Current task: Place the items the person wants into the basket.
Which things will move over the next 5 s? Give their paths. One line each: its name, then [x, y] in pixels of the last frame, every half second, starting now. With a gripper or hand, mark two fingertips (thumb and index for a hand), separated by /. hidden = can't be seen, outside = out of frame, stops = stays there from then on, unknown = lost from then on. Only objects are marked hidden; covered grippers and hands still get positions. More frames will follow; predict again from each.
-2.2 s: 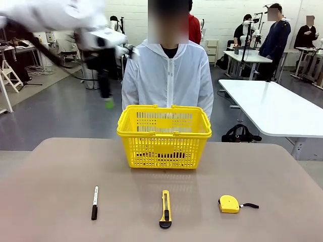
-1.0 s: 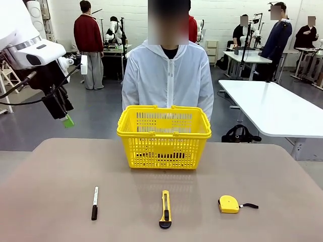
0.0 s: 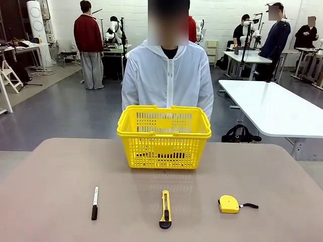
person's hand: outside outside outside [217, 120]/[221, 125] [230, 137]/[236, 147] [225, 151]/[233, 167] [224, 150]/[232, 165] [224, 148]/[232, 163] stops
robot's right gripper: outside outside outside outside outside outside [322, 122]/[303, 125] [264, 141]/[239, 138] [260, 150]/[235, 147] [260, 150]/[235, 147] [257, 161]/[232, 159]

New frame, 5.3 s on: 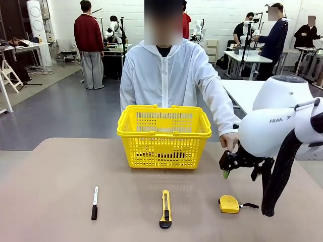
yellow tape measure: [230, 204] [230, 204] [230, 204] [230, 204] [230, 204] [233, 188] [237, 161] [239, 137] [231, 126] [218, 117] [185, 118]
person's hand: [224, 147]/[231, 161] [224, 146]/[231, 160] [224, 143]/[230, 149] outside outside outside outside outside outside outside outside
robot's right gripper: [253, 178]/[227, 175] [245, 195]/[219, 192] [242, 206]/[216, 204] [242, 206]/[216, 205] [238, 208]/[219, 208] [237, 208]/[220, 209] [246, 179]/[227, 180] [249, 141]/[228, 143] [250, 141]/[228, 143] [223, 113]/[206, 116] [188, 121]/[176, 123]

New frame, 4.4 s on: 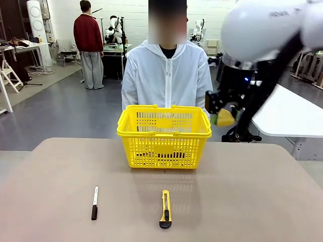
yellow tape measure: [225, 117] [187, 115] [178, 131] [173, 153] [173, 157] stops
robot's right gripper: [231, 120]/[213, 122] [193, 116]/[181, 118] [183, 132]/[170, 135] [184, 128]/[168, 132] [189, 119]/[171, 123] [237, 102]/[211, 106] [279, 146]/[250, 149] [281, 148]/[252, 152] [281, 148]/[252, 152] [281, 148]/[252, 152] [305, 105]/[281, 107]

